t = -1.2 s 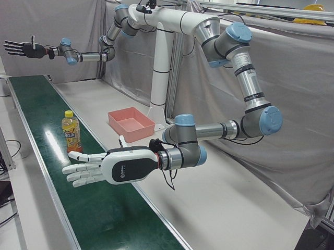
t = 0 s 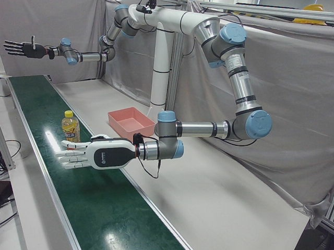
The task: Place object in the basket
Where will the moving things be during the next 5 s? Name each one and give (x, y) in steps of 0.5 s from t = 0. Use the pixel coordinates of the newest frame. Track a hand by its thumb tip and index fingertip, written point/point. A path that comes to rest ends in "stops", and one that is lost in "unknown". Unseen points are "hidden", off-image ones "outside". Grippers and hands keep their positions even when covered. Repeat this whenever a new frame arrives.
orange drink bottle with yellow cap: (72, 135) (72, 135) (72, 135) (72, 135) (74, 135) (80, 125) (94, 112) (120, 107) (128, 110) (135, 113) (134, 112)
right robot hand: (92, 137)/(62, 143) (93, 131)/(55, 137) (93, 125)/(49, 132) (91, 120)/(48, 127) (83, 120)/(59, 123) (85, 111)/(69, 112) (99, 100)/(85, 100) (124, 99)/(112, 99) (132, 101)/(120, 103) (137, 104)/(125, 107) (137, 103)/(121, 106)

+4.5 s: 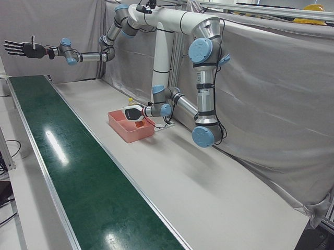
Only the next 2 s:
right robot hand: (137, 105)/(126, 107) (137, 102)/(121, 106) (137, 100)/(116, 104) (136, 99)/(114, 103) (136, 98)/(112, 103)

